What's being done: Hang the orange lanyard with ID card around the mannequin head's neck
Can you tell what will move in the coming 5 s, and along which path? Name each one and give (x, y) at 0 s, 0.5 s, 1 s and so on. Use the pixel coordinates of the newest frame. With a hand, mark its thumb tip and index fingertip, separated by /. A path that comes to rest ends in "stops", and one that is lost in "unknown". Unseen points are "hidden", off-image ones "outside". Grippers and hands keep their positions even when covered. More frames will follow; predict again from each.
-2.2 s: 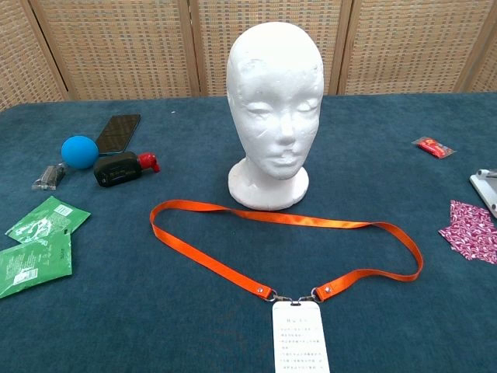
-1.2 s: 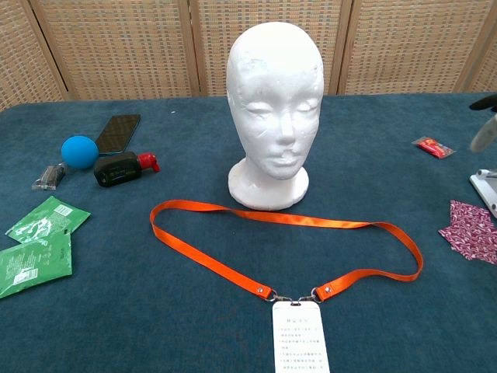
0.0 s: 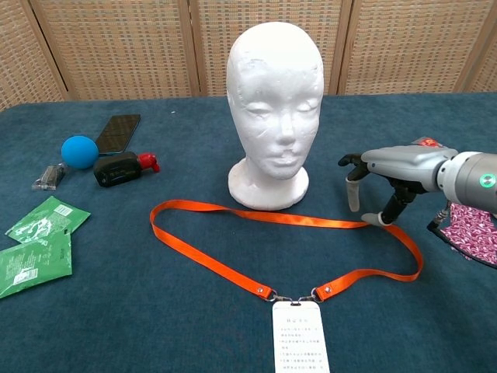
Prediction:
orange lanyard with ID card: (287, 286) (287, 286) (287, 286) (288, 286) (288, 285) (288, 284) (288, 285) (288, 286) (288, 284) (288, 277) (290, 261)
left robot hand: outside outside outside outside (28, 145)/(49, 111) (147, 186)/(162, 164) (178, 205)/(186, 190) (182, 209)/(185, 201) (183, 204)/(181, 199) (181, 183)/(180, 179) (179, 142)/(179, 138)
right robot hand: (363, 218)/(355, 210) (366, 225)/(359, 218) (370, 229)/(368, 223) (374, 229)/(376, 223) (374, 219)/(376, 214) (374, 216)/(376, 212) (373, 219)/(375, 214) (372, 222)/(375, 217) (374, 220)/(377, 215) (377, 209)/(378, 204) (384, 185)/(385, 180)

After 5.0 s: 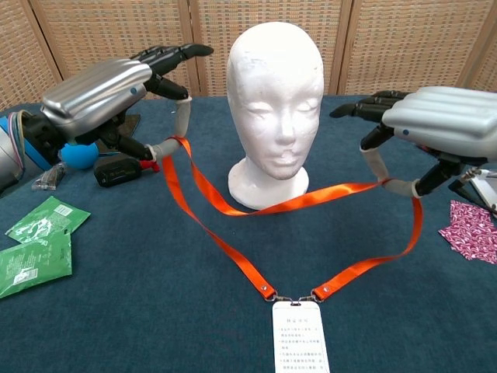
orange lanyard with ID card: (290, 261) (283, 222) (272, 169) (269, 134) (266, 120) (271, 133) (276, 190) (276, 194) stops
left robot hand: (179, 142)/(179, 138) (169, 69)/(168, 63) (168, 37)/(165, 31) (168, 15)/(164, 9) (164, 19)/(161, 12) (170, 34)/(171, 16) (156, 37)/(151, 0) (134, 25)/(128, 0) outside outside outside
right robot hand: (384, 185)/(385, 180) (373, 100)/(372, 93) (356, 30)/(359, 23) (346, 0)/(348, 0) outside outside (329, 7)/(326, 0) outside outside (461, 204)/(407, 183) (419, 219)/(371, 201)

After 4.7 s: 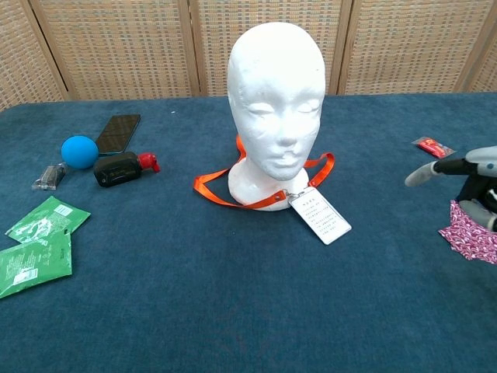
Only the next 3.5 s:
orange lanyard with ID card: (276, 194) (276, 194) (277, 196) (287, 207) (303, 239) (317, 263) stops
right robot hand: (461, 204)/(407, 183) (391, 228)/(348, 212) (374, 245)/(337, 231) (378, 267)/(337, 255) (411, 321)/(360, 313) (444, 367)/(384, 364) (430, 282)/(370, 287) outside

